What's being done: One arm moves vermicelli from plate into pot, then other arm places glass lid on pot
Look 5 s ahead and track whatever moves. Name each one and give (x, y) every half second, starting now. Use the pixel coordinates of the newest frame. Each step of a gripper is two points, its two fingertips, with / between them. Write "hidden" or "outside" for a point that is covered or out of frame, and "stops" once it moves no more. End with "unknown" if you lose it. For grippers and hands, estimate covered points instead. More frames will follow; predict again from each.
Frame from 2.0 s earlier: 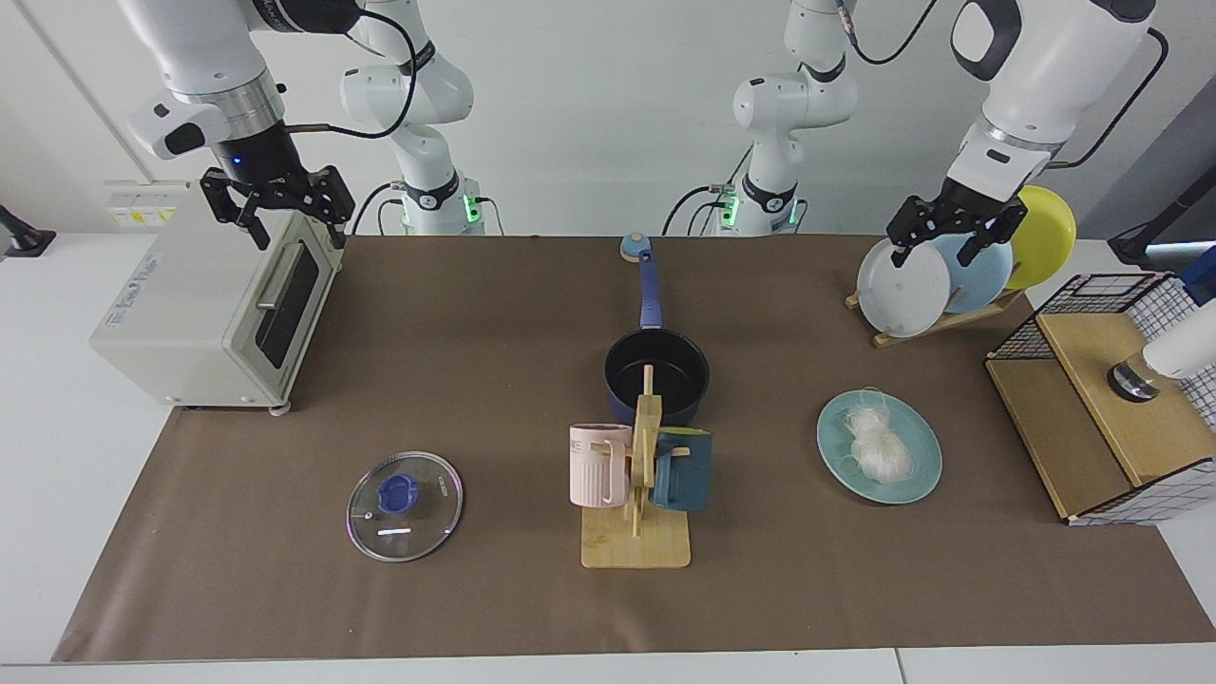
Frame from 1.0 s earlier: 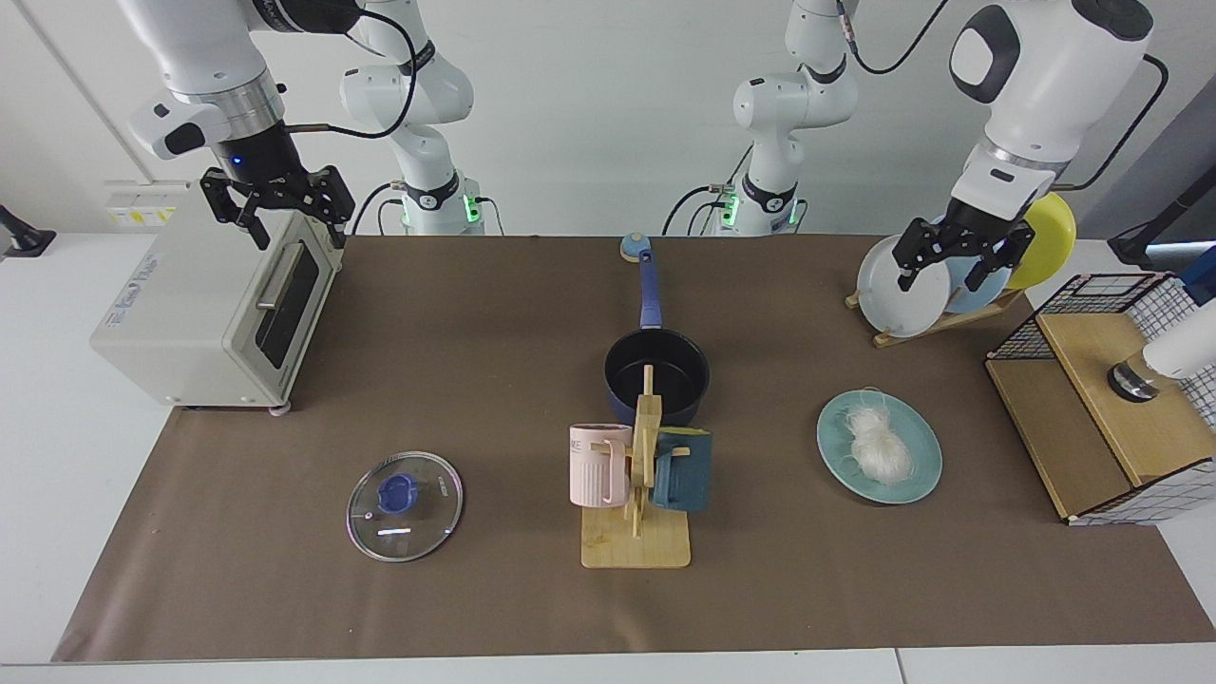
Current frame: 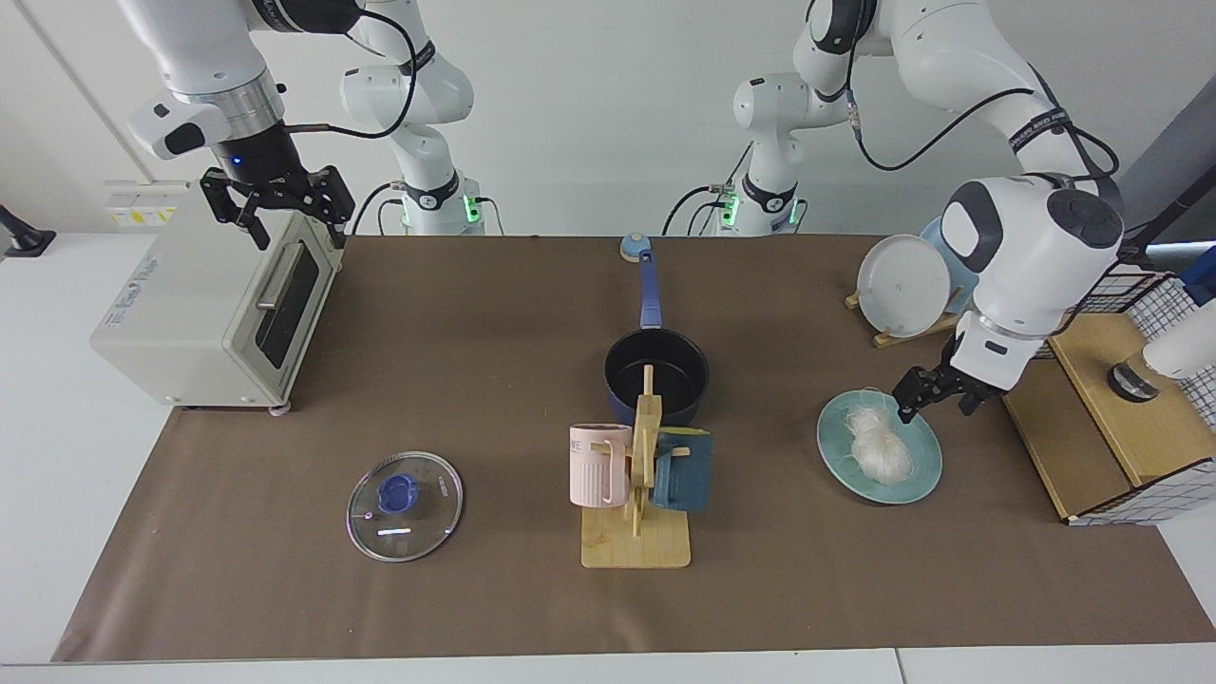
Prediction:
white vermicelli bundle: (878, 445) (878, 445) (878, 445) (878, 445) (880, 447) (889, 438) (839, 389) (718, 345) (666, 356) (658, 377) (659, 385)
robot's left gripper: (906, 416)/(961, 408) (868, 454)/(919, 442) (856, 448)/(907, 437) (860, 461)/(909, 448) (855, 461)/(901, 446) (869, 466)/(891, 458) (839, 395)/(862, 389) (696, 343)/(720, 339) (645, 355)/(668, 353) (636, 384)/(658, 382) (641, 391)/(662, 389)
robot's right gripper: (271, 247)/(340, 246) (271, 247)/(340, 246) (271, 247)/(340, 246) (271, 247)/(340, 246) (271, 247)/(340, 246) (267, 247)/(337, 246) (246, 249)/(313, 249) (284, 337)/(347, 336) (337, 425)/(397, 424) (361, 481)/(419, 478) (364, 497)/(421, 494)

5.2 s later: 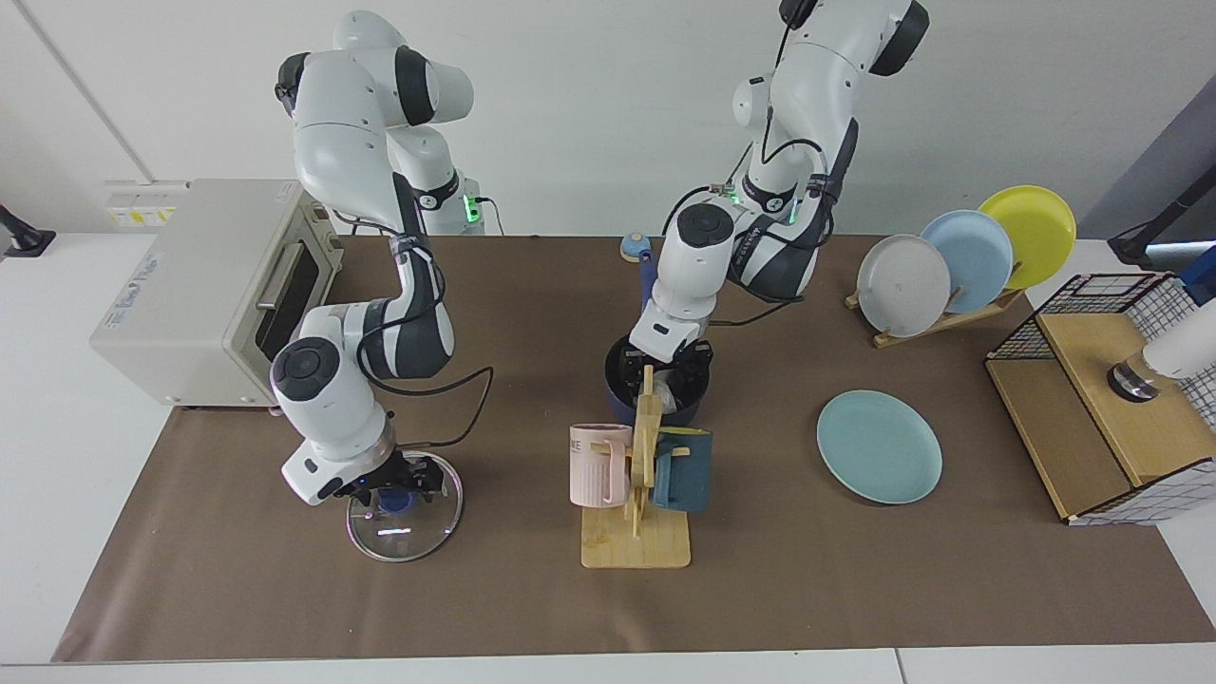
glass lid with blue knob: (405, 505) (401, 507) (395, 502) (401, 453) (433, 371) (525, 324) (598, 328) (644, 355) (657, 368) stops
robot's left gripper: (637, 392)/(677, 388) (701, 382)/(754, 368) (822, 328)/(880, 318) (901, 291)/(962, 289) (893, 287)/(953, 286) stops
robot's right gripper: (371, 501)/(427, 498) (380, 507)/(421, 503) (383, 510)/(412, 507) (386, 458)/(416, 455) (420, 364)/(448, 361) (513, 321)/(538, 322) (586, 325)/(612, 329) (638, 350)/(663, 355) (642, 362)/(666, 367) (646, 366)/(670, 371) (651, 367)/(675, 373)

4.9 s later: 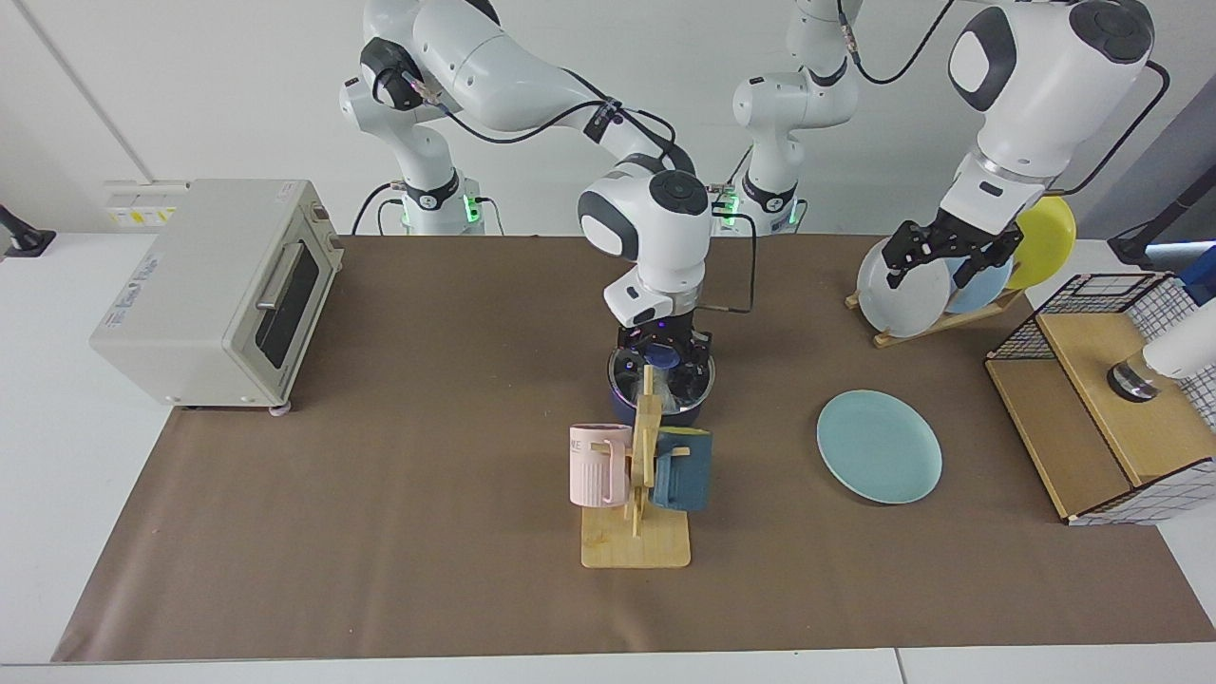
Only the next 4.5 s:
robot's right gripper: (651, 367)/(675, 373) (650, 368)/(675, 374) (650, 369)/(674, 375) (637, 359)/(683, 371) (627, 333)/(681, 348) (549, 321)/(612, 331) (416, 341)/(482, 350) (290, 296)/(356, 309) (249, 225)/(310, 237) (257, 221)/(319, 230)

